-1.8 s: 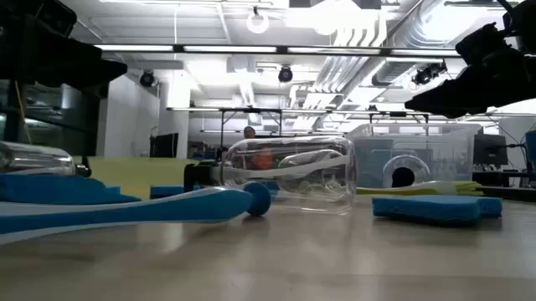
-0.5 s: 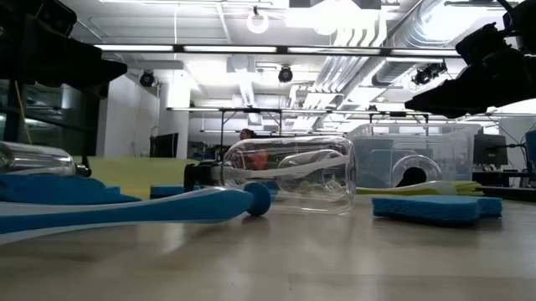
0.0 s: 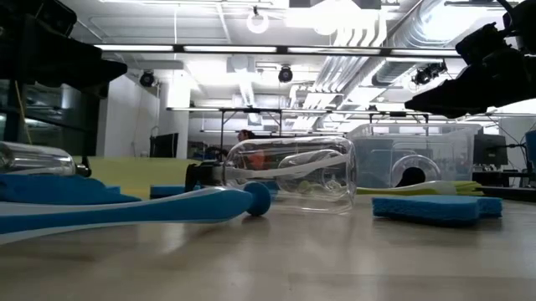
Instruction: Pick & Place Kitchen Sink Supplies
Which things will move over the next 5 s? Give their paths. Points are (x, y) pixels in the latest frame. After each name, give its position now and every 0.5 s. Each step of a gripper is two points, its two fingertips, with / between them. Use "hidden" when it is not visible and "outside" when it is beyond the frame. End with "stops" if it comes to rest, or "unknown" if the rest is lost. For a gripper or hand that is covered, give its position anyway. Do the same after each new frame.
clear soap dispenser with black pump: (415, 174) (413, 174) (410, 174) (406, 174) stops
robot's right gripper: (413, 102)/(406, 106) (413, 102)/(406, 106) (413, 102)/(406, 106) (413, 102)/(406, 106) (408, 99)/(405, 109) (402, 55)/(403, 64) (399, 64)/(395, 70) (399, 98)/(386, 89) (417, 155)/(391, 142) (419, 175)/(391, 162) (417, 178)/(390, 165)

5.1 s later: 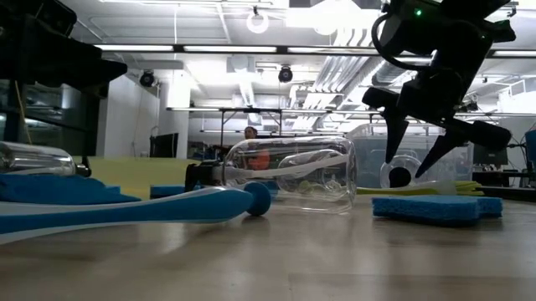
clear soap dispenser with black pump: (403, 174) (399, 174) (397, 174) (399, 174) (401, 174) (399, 171) (386, 156) (376, 125) (395, 93) (413, 62) (446, 72)
robot's right gripper: (414, 177)/(388, 164) (407, 175)/(381, 162) (404, 178)/(377, 166) (408, 193)/(381, 181) (403, 189)/(387, 181) (396, 186)/(381, 178) (359, 152)/(348, 144) (315, 92)/(312, 89) (322, 44)/(324, 42) (384, 25)/(393, 23) (433, 51)/(446, 48)

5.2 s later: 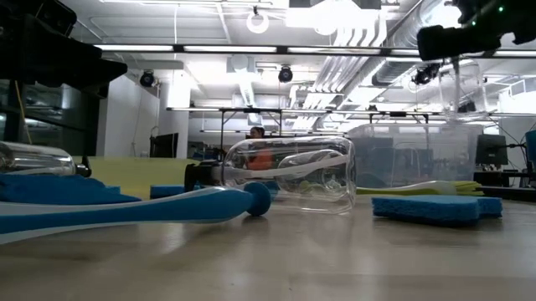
clear soap dispenser with black pump: (461, 80) (449, 78) (425, 110) (422, 121) (428, 135) (435, 154) (410, 173) stops
robot's right gripper: (445, 57)/(459, 54) (428, 52)/(441, 50) (413, 82)/(424, 81) (410, 97)/(421, 97) (409, 97)/(423, 97) (409, 97)/(423, 97) (403, 85)/(416, 86) (370, 67)/(380, 68) (330, 82)/(339, 84) (361, 115)/(368, 120) (401, 151)/(409, 156)

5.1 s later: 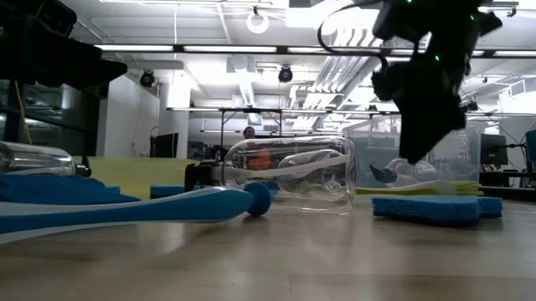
clear soap dispenser with black pump: (408, 175) (412, 175) (416, 175) (419, 175) (423, 175) (422, 176) (413, 176) (405, 176) stops
green and white dish brush: (405, 189) (403, 184) (401, 179) (407, 147) (422, 75) (455, 24) (502, 16) (498, 45) hidden hidden hidden
robot's right gripper: (403, 162)/(411, 167) (397, 189)/(402, 193) (394, 201)/(396, 201) (383, 164)/(385, 165) (354, 91)/(355, 92) outside (504, 9)/(497, 16) outside outside outside outside

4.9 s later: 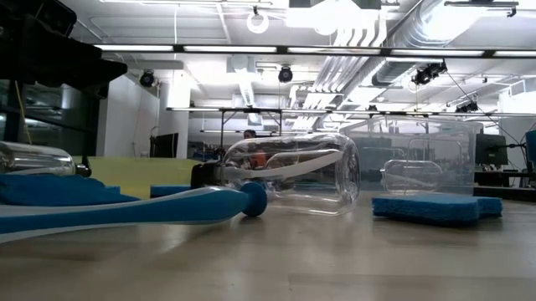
blue sponge: (435, 209) (435, 209) (435, 209) (435, 209) (435, 209) (435, 209) (435, 209) (435, 209) (433, 206) (428, 198) (422, 184)
robot's right gripper: outside outside outside outside outside/(503, 65) (477, 84)/(452, 93) (445, 150)/(428, 154) (446, 179)/(427, 181) (437, 214)/(419, 212) (429, 217)/(426, 216) (422, 188)/(422, 188)

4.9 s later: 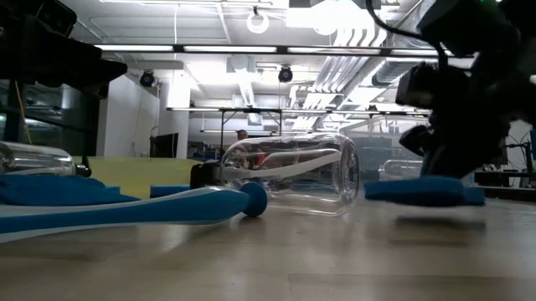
blue sponge: (424, 192) (413, 151) (402, 115) (389, 101) (376, 87) (363, 77) (354, 79) (348, 76) (340, 68) (312, 51) (290, 46)
robot's left gripper: (124, 70)/(100, 55) (124, 70)/(100, 55) (124, 70)/(100, 56) (125, 70)/(100, 55) (125, 70)/(100, 55) (124, 70)/(100, 55) (125, 69)/(101, 54) (128, 48)/(105, 29) (137, 43)/(121, 26) (160, 48)/(151, 32) (238, 51)/(239, 36)
robot's right gripper: (421, 196)/(421, 196) (419, 147)/(419, 147) (404, 116)/(404, 116) (402, 86)/(402, 86) (396, 78)/(396, 78) (376, 71)/(376, 71) (369, 78)/(369, 78) (365, 66)/(365, 66) (362, 66)/(362, 66) (329, 49)/(329, 49) (310, 44)/(310, 44)

